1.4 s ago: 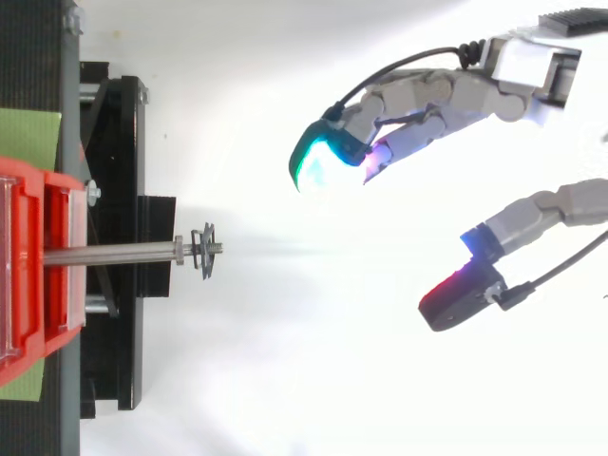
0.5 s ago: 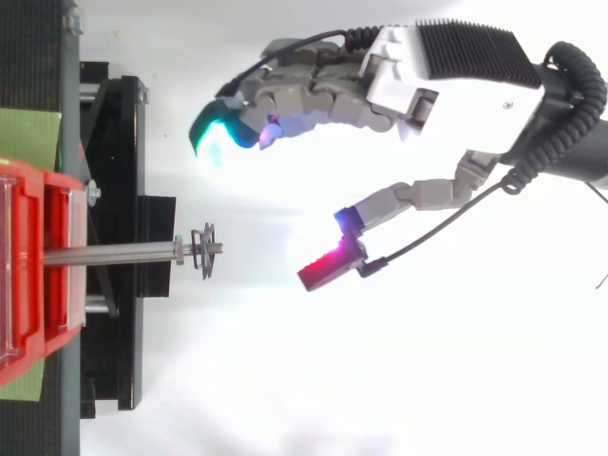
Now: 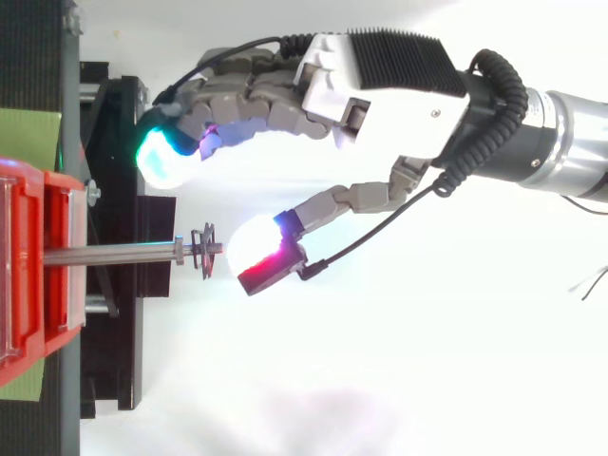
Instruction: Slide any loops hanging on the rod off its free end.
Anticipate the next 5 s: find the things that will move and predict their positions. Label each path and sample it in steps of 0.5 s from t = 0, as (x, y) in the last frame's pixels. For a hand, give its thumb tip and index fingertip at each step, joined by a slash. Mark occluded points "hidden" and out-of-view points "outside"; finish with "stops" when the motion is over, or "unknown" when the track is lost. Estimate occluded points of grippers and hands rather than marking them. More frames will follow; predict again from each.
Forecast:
black wire loop: (209, 251) (212, 251) (214, 252) (221, 252) (245, 250) (268, 247) (295, 246) (352, 247) (350, 271) (341, 274) (346, 285)
black wire loop: (204, 252) (207, 252) (209, 253) (216, 253) (239, 252) (262, 250) (289, 250) (345, 251) (334, 274) (328, 277) (336, 287)
black wire loop: (198, 250) (199, 251) (201, 252) (207, 253) (228, 253) (249, 253) (275, 254) (334, 256) (320, 278) (315, 281) (323, 292)
five-fingered robot hand: (235, 266)/(156, 183) (230, 280)/(163, 204) (224, 294)/(169, 225) (225, 305)/(180, 242) (246, 299)/(209, 248) (267, 293)/(237, 253) (293, 291)/(266, 256) (336, 287)/(312, 251) (329, 321)/(310, 299) (324, 323)/(308, 309) (328, 331)/(309, 315)

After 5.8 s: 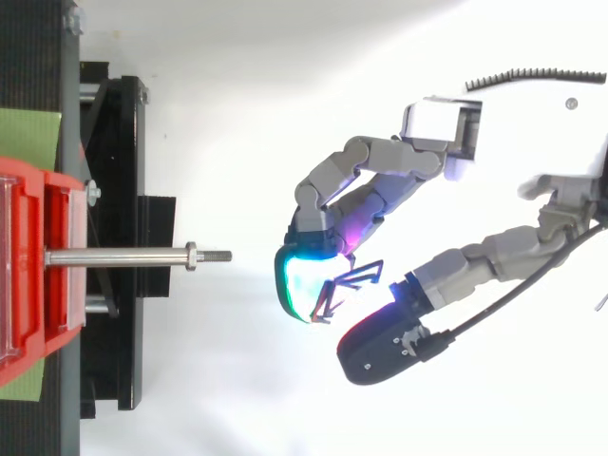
black wire loop: (354, 285) (365, 295) (367, 290) (372, 290) (381, 289) (397, 290) (417, 281) (423, 276) (426, 272) (430, 270) (432, 271)
black wire loop: (347, 295) (357, 301) (361, 300) (367, 307) (375, 306) (393, 305) (415, 295) (421, 290) (424, 286) (428, 285) (429, 284)
black wire loop: (335, 300) (344, 305) (352, 295) (362, 293) (370, 291) (388, 277) (410, 272) (416, 270) (419, 269) (423, 266) (425, 267)
five-fingered robot hand: (334, 338)/(314, 316) (340, 334)/(329, 325) (344, 330)/(340, 327) (351, 343)/(341, 330) (359, 340)/(350, 330) (387, 348)/(363, 322) (391, 325)/(384, 318) (390, 311)/(392, 315) (390, 301)/(396, 312) (388, 279)/(401, 308) (390, 282)/(401, 306)

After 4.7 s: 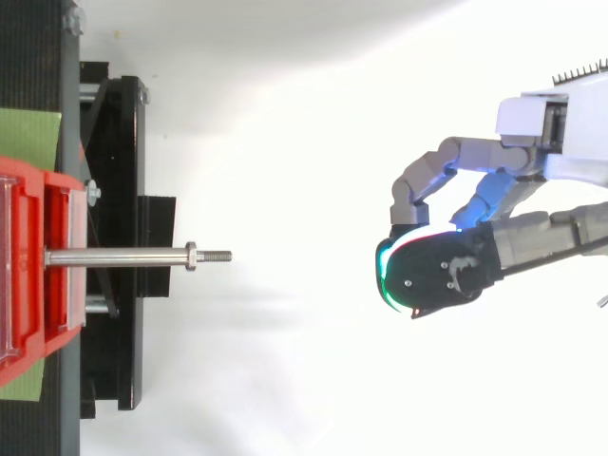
black wire loop: (432, 269) (432, 272) (472, 279) (511, 287) (527, 286) (526, 279) (526, 272) (521, 274) (514, 281) (506, 288) (504, 294)
black wire loop: (429, 285) (429, 284) (467, 292) (504, 301) (518, 300) (516, 294) (515, 288) (509, 288) (501, 292) (493, 297) (490, 303)
black wire loop: (425, 265) (425, 268) (464, 279) (504, 289) (519, 290) (519, 283) (519, 276) (514, 277) (507, 283) (499, 289) (497, 296)
five-fingered robot hand: (387, 267)/(404, 307) (391, 292)/(400, 306) (432, 304)/(442, 309) (473, 315)/(483, 311) (489, 312)/(500, 309) (490, 298)/(502, 302) (490, 285)/(503, 296) (488, 286)/(496, 297) (483, 298)/(485, 302) (479, 310)/(473, 308) (473, 317)/(471, 313)

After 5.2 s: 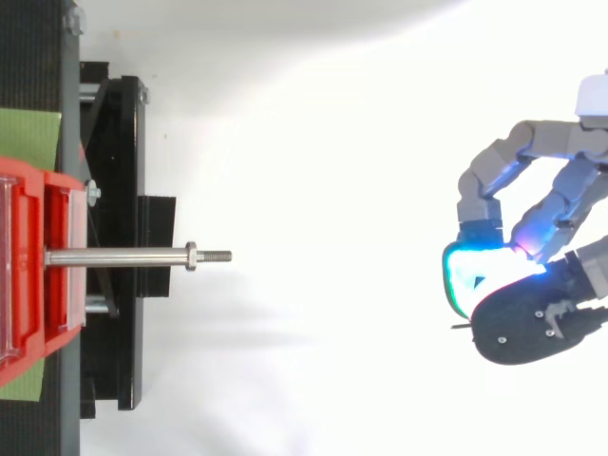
black wire loop: (504, 296) (480, 306) (475, 301) (465, 298) (460, 287) (427, 257) (389, 249) (375, 245) (363, 236) stops
black wire loop: (491, 306) (468, 318) (464, 314) (454, 310) (451, 299) (420, 271) (381, 263) (369, 261) (356, 261) (351, 262) (351, 262)
black wire loop: (498, 298) (473, 309) (468, 305) (459, 301) (455, 290) (422, 261) (383, 254) (370, 252) (356, 251) (351, 252) (351, 252)
five-fingered robot hand: (470, 318)/(473, 315) (445, 320)/(449, 325) (437, 308)/(446, 321) (427, 308)/(438, 317) (422, 299)/(435, 304) (390, 280)/(402, 276) (360, 276)/(362, 267) (349, 279)/(348, 265) (335, 284)/(332, 271) (330, 286)/(327, 273) (330, 286)/(326, 273)

